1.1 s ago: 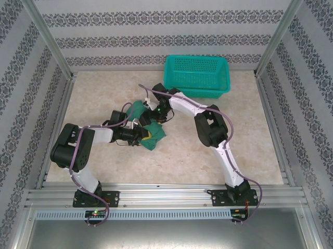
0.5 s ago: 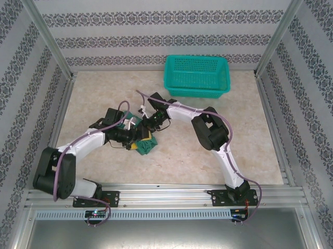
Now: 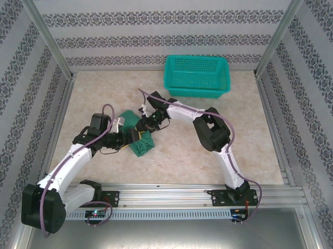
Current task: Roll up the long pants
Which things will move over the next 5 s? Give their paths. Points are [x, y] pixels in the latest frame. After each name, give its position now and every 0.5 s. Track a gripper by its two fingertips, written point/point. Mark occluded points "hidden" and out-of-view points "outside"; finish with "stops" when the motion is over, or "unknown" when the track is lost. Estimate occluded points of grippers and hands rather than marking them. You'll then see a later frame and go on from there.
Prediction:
green long pants: [137, 133] [142, 109] [161, 74] [182, 55] [192, 69] [196, 74] [198, 77] stops
robot's left gripper: [131, 142]/[141, 138] [126, 136]/[134, 131] [128, 138]/[135, 132] [129, 138]/[136, 133] [130, 138]/[136, 133] [125, 128]/[132, 124] [95, 119]/[112, 112] [93, 129]/[112, 129] [101, 120]/[119, 121] [101, 116]/[118, 117] [100, 116]/[118, 117]
robot's right gripper: [137, 133]/[140, 134] [143, 110]/[146, 111] [165, 74]/[167, 75] [187, 53]/[188, 55] [194, 76]/[195, 77] [201, 63]/[212, 75] [202, 100]/[222, 101] [204, 122]/[224, 119] [210, 120]/[230, 119] [218, 124]/[237, 124] [215, 112]/[233, 112]

